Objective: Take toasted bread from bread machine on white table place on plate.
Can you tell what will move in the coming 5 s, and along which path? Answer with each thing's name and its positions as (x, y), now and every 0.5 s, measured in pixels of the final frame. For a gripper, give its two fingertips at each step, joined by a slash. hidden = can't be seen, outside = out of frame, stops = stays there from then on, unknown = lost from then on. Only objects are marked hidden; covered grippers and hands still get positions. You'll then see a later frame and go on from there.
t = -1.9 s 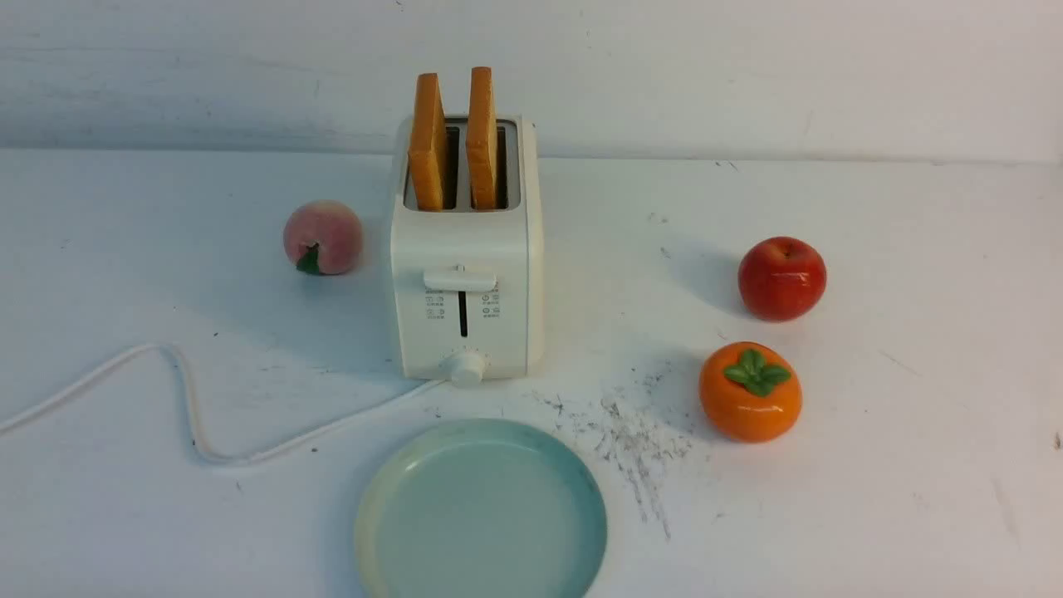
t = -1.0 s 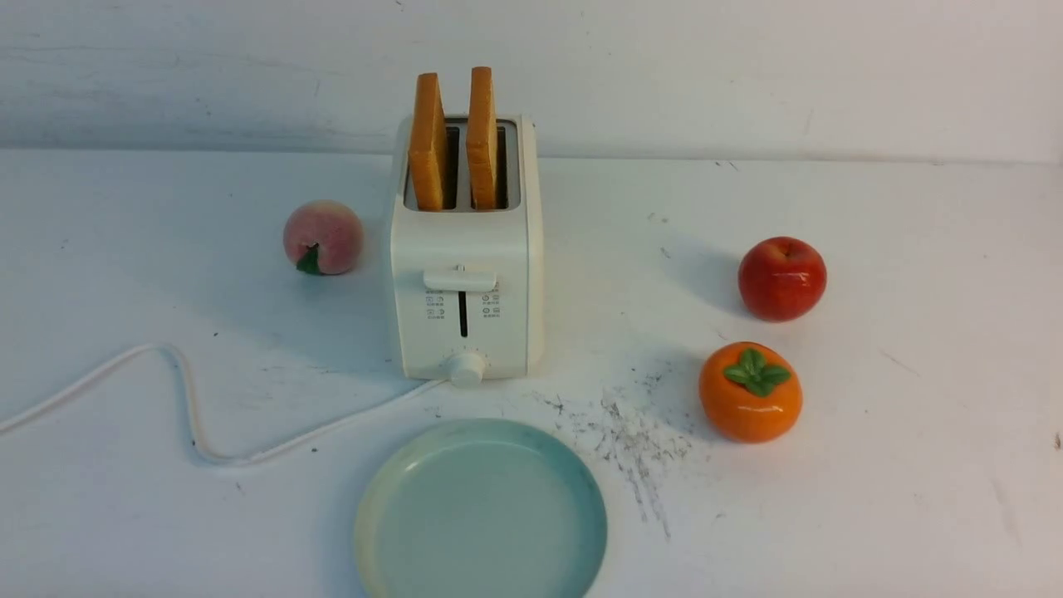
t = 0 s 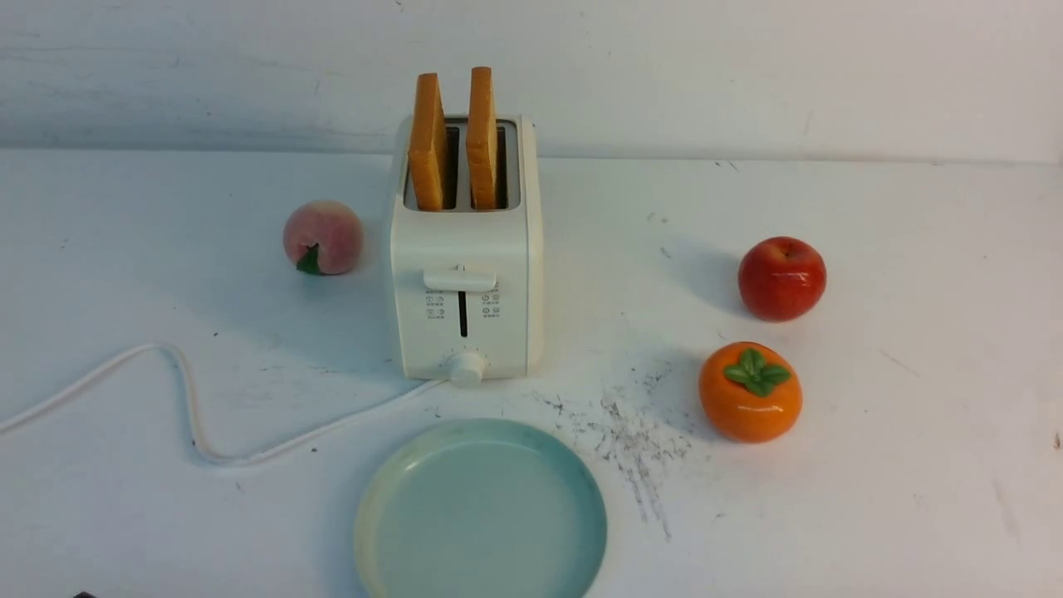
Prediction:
toast slice: (428, 146) (428, 146) (428, 146) (428, 146) (428, 146) (428, 146) (428, 146) (428, 146) (427, 146) (388, 69) (361, 52)
robot's left gripper: outside outside (74, 580)/(71, 572) (130, 547)/(130, 547) (292, 292)/(292, 292) (324, 159)/(340, 148) (370, 102)/(412, 78) (400, 115)/(444, 100) (404, 148)/(446, 136) (389, 84)/(402, 83) outside
robot's right gripper: outside outside outside outside outside outside (1014, 570)/(1017, 570) (1013, 570)/(1018, 570) (1012, 570)/(1018, 570) (1016, 583)/(1023, 582) (1011, 571)/(1020, 570)

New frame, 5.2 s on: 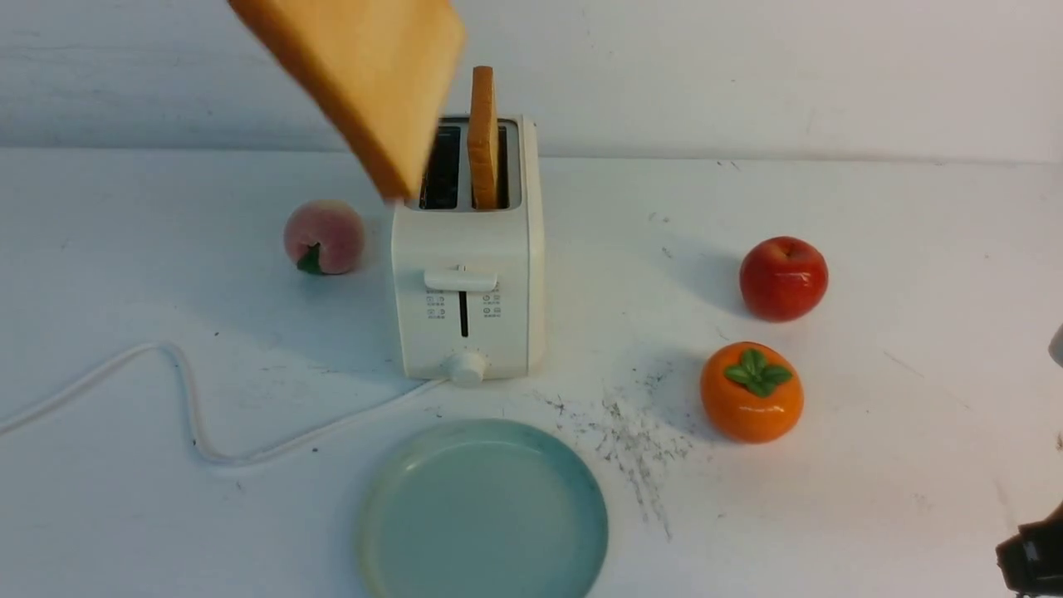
toast slice: (352, 53) (477, 473) (477, 485) (478, 497) (479, 508) stops
toast slice: (482, 143) (482, 143) (482, 143) (482, 143) (482, 143) (482, 143) (482, 143) (482, 143) (482, 143) (483, 143) (515, 103)
light green plate: (480, 518) (480, 518) (490, 518) (499, 517) stops
robot's left gripper: outside (441, 446)/(452, 439) (430, 468)/(441, 461) (437, 502)/(453, 492) (411, 480)/(465, 457) (375, 434)/(434, 422) (317, 287)/(317, 287) (116, 259)/(116, 259) (118, 260)/(118, 260) (125, 256)/(125, 256) (125, 256)/(125, 256)
robot's right gripper: (1010, 568)/(1020, 567) (1009, 568)/(1022, 567) (1007, 568)/(1023, 567) (1005, 569)/(1025, 567) (1003, 568)/(1025, 566) (1002, 561)/(1026, 559) (866, 361)/(868, 360) (539, 218)/(548, 216) (432, 118)/(496, 109) (452, 136)/(502, 126) (497, 56)/(514, 52)

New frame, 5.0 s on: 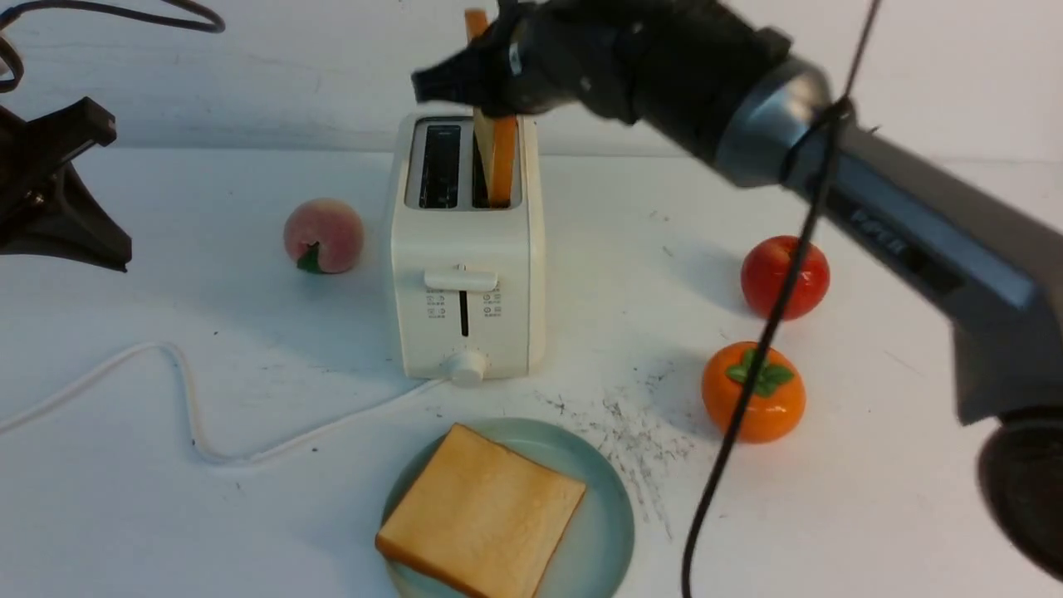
toast slice: (480, 515) (480, 515) (480, 515) (480, 515) (474, 517) (465, 520) (458, 520) (443, 522) stops
toast slice: (490, 108) (872, 28) (797, 163) (557, 377) (452, 483) (460, 492) (446, 490) (453, 503) (459, 507) (465, 511) (467, 512)
light green plate: (507, 517) (507, 517) (507, 517) (507, 517) (502, 519) (493, 522) (487, 522) (472, 523) stops
robot's right gripper: (492, 73)/(509, 69) outside (807, 420)/(825, 417) (497, 418)/(508, 421) (501, 424)/(512, 427) (504, 443)/(514, 446) (494, 443)/(504, 447) (504, 470)/(515, 474) (499, 458)/(540, 472) (491, 437)/(543, 440) (508, 397)/(556, 383)

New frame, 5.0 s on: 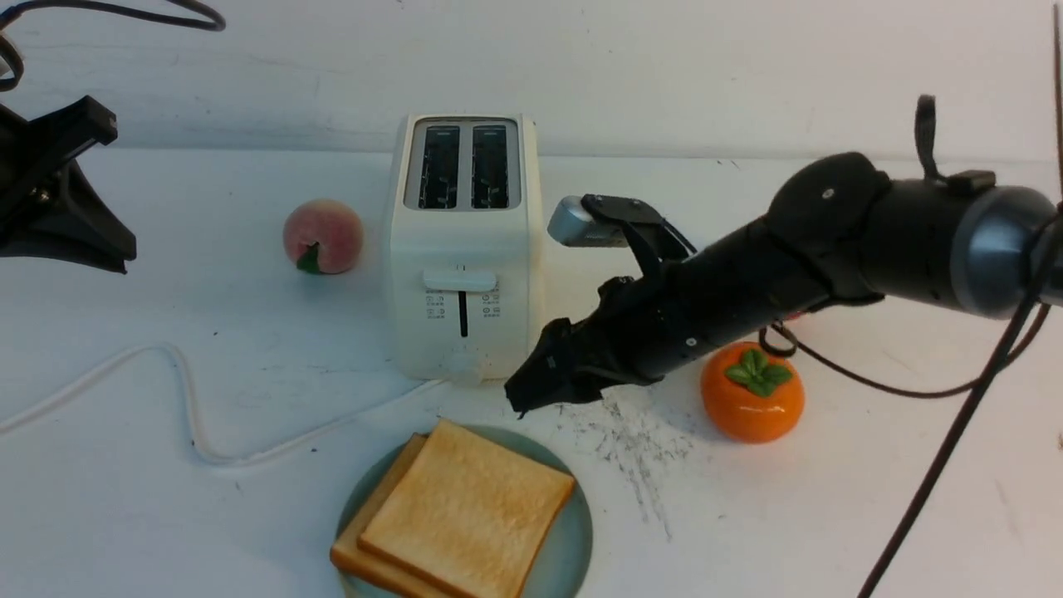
robot's left gripper: (123, 258)/(133, 252) (123, 258)/(134, 252) (122, 259)/(134, 251) (119, 262)/(132, 254) (117, 263)/(133, 253) (111, 266)/(128, 256) (34, 267)/(34, 267) outside outside outside outside
robot's right gripper: (508, 397)/(556, 383) (928, 233)/(928, 233) outside outside outside outside outside stops

